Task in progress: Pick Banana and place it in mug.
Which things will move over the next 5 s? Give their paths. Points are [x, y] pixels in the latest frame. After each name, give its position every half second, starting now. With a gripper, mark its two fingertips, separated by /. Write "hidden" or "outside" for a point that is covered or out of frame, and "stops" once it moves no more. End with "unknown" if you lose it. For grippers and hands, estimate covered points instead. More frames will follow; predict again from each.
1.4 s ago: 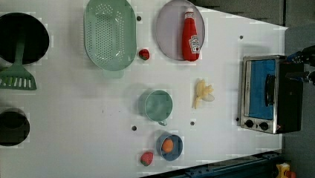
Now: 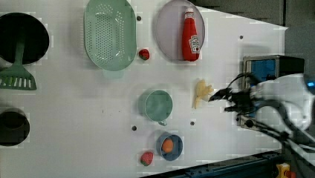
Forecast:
peeled toy banana: [203, 93] [201, 91] [202, 89] [205, 86] [215, 82] [238, 81] [220, 87] [190, 98] [161, 107] [155, 102] [155, 101]
black robot gripper: [209, 101]/[224, 110] [198, 97]/[209, 100] [198, 94]/[206, 96] [200, 94]/[208, 96] [210, 91]/[218, 93] [232, 93]/[239, 95] [213, 100]/[221, 103] [182, 109]/[191, 111] [163, 112]/[170, 113] [163, 105]/[180, 114] [195, 89]/[211, 103]

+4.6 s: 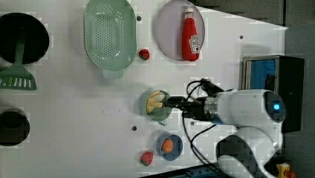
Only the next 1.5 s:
black robot gripper: [163, 104]/[182, 115] [198, 88]/[214, 102] outside outside

